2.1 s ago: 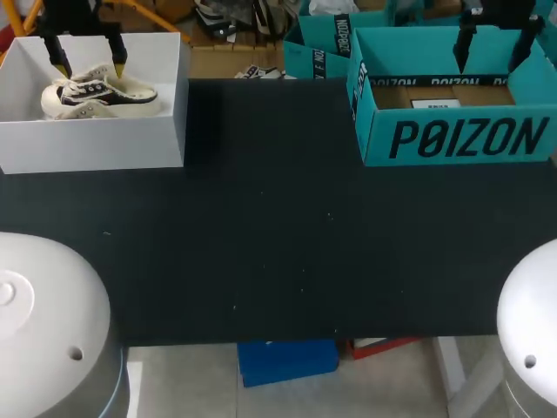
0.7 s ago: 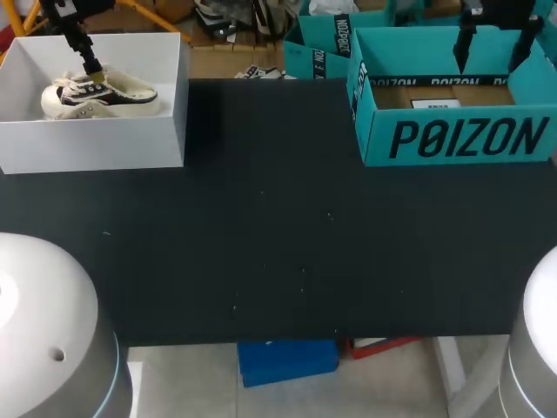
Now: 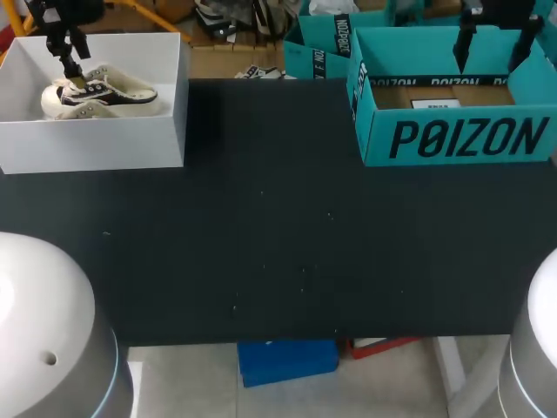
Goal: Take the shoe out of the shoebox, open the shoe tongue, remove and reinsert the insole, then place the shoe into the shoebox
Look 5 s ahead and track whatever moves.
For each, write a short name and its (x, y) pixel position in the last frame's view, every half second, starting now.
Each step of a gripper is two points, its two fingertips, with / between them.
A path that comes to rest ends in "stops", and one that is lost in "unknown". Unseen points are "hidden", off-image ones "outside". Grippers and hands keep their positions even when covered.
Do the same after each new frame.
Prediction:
black and white canvas sneaker: (93, 129) (93, 129) (93, 129) (93, 129) (93, 127) (90, 119) (87, 88) (121, 63) (180, 106) (225, 158) (242, 194)
robot's left gripper: (86, 63)/(83, 86) (89, 86)/(87, 102) (94, 104)/(93, 117) (95, 119)/(94, 129) (96, 128)/(95, 132) (96, 114)/(96, 115) (95, 73)/(95, 74) (133, 53)/(133, 54) (193, 98)/(193, 99) (235, 149)/(235, 150) (252, 184)/(251, 185)

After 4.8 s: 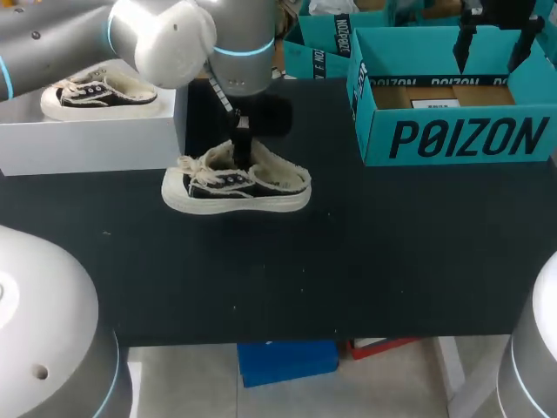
black and white canvas sneaker: (238, 181) (247, 207) (249, 219) stops
robot's left gripper: (247, 172)/(246, 173) (257, 203)/(257, 204) (259, 201)/(258, 213) (257, 152)/(253, 182) (206, 120)/(200, 151) (141, 124)/(131, 158) (127, 130)/(111, 166) stops
robot's right gripper: (462, 71)/(506, 70) (462, 71)/(506, 70) (462, 71)/(506, 70) (462, 71)/(506, 70) (462, 71)/(506, 70) (462, 71)/(506, 70) (462, 71)/(506, 70) (456, 71)/(499, 70) (414, 106)/(451, 96) (388, 169)/(408, 148) (370, 192)/(376, 165)

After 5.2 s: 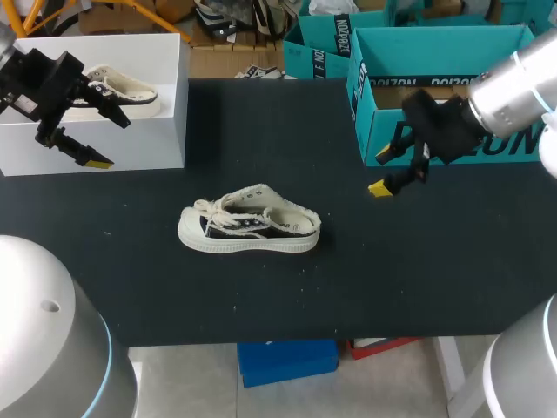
robot's left gripper: (127, 130)/(111, 166) (127, 130)/(111, 166) (127, 130)/(111, 166) (127, 130)/(111, 166) (127, 130)/(111, 166) (127, 130)/(111, 166) (127, 130)/(111, 166) (139, 130)/(127, 164) (165, 143)/(172, 173) (182, 148)/(194, 178) (176, 148)/(197, 174)
robot's right gripper: (371, 191)/(376, 164) (366, 205)/(373, 174) (342, 227)/(348, 191) (318, 234)/(322, 199) (296, 241)/(300, 207) (288, 249)/(292, 215) (289, 251)/(292, 221) stops

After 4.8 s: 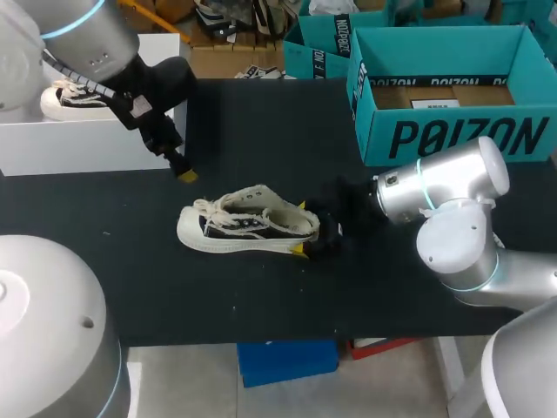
robot's left gripper: (179, 147)/(193, 176) (186, 154)/(218, 175) (206, 174)/(248, 191) (221, 189)/(263, 206) (231, 200)/(272, 216) (232, 207)/(267, 222) (247, 213)/(253, 216) (249, 203)/(250, 204) (234, 191)/(235, 191) (213, 198)/(214, 198) (195, 208)/(196, 208)

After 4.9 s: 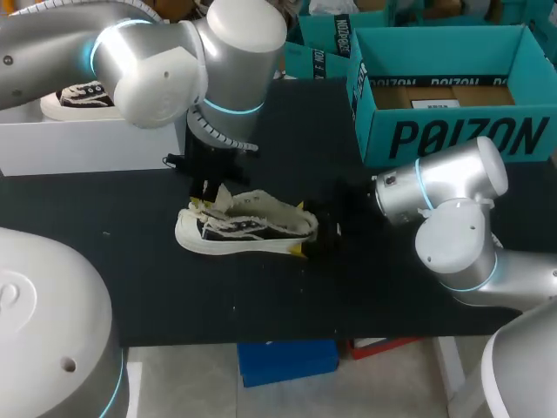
robot's left gripper: (197, 205)/(198, 205) (194, 210)/(195, 210) (201, 183)/(232, 197) (230, 180)/(243, 193) (237, 198)/(237, 198) (235, 200)/(235, 200) (236, 198)/(236, 198) (243, 210)/(243, 210) (243, 210)/(243, 210) (245, 215)/(245, 215) (251, 232)/(251, 232)

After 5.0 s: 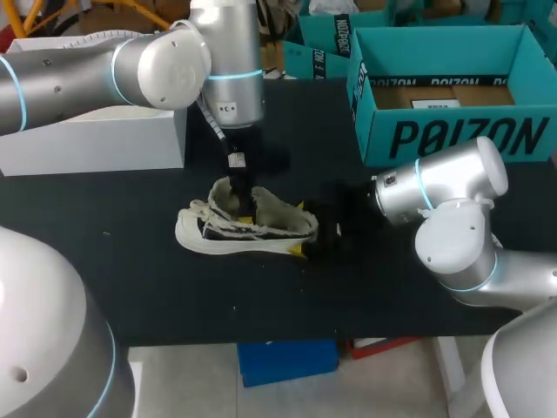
robot's left gripper: (251, 232)/(251, 232) (250, 241)/(250, 241) (252, 243)/(252, 243) (253, 244)/(253, 244) (252, 242)/(252, 242) (254, 245)/(254, 245) (256, 248)/(256, 248) (255, 245)/(255, 250) (252, 243)/(250, 250) (247, 236)/(244, 252) (245, 229)/(241, 248)

